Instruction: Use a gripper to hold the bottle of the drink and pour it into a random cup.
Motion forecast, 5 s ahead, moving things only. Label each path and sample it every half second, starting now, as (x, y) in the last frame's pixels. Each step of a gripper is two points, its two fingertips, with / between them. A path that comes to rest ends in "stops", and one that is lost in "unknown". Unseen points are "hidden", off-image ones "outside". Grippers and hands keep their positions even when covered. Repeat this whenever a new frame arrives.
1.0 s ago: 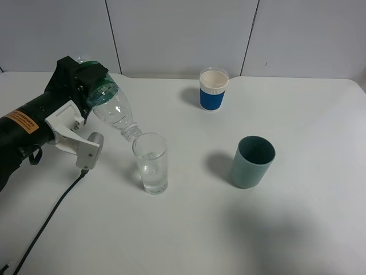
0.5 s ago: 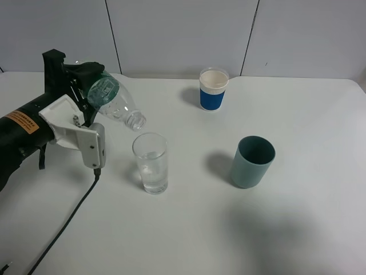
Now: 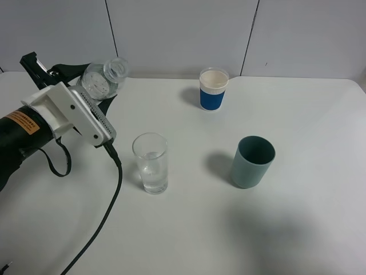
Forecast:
clear plastic bottle with green label: (100, 81) (83, 66) (67, 51) (50, 36) (54, 51) (74, 80) (84, 96) (87, 103) (88, 106) (88, 109) (87, 111)
black gripper: (93, 64)/(117, 96) (82, 53)/(103, 77) (72, 42)/(88, 59) (62, 32)/(74, 41) (66, 53)/(77, 61) (85, 83)/(96, 91) (93, 99)/(104, 109) (96, 106)/(106, 116) (96, 109)/(106, 119) (97, 111)/(107, 121) (81, 109)/(100, 119)

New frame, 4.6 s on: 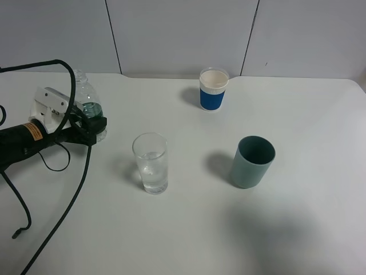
black gripper: (97, 112)/(107, 122) (75, 108)/(97, 117) (53, 104)/(86, 112) (25, 91)/(49, 97) outside outside outside outside outside outside outside

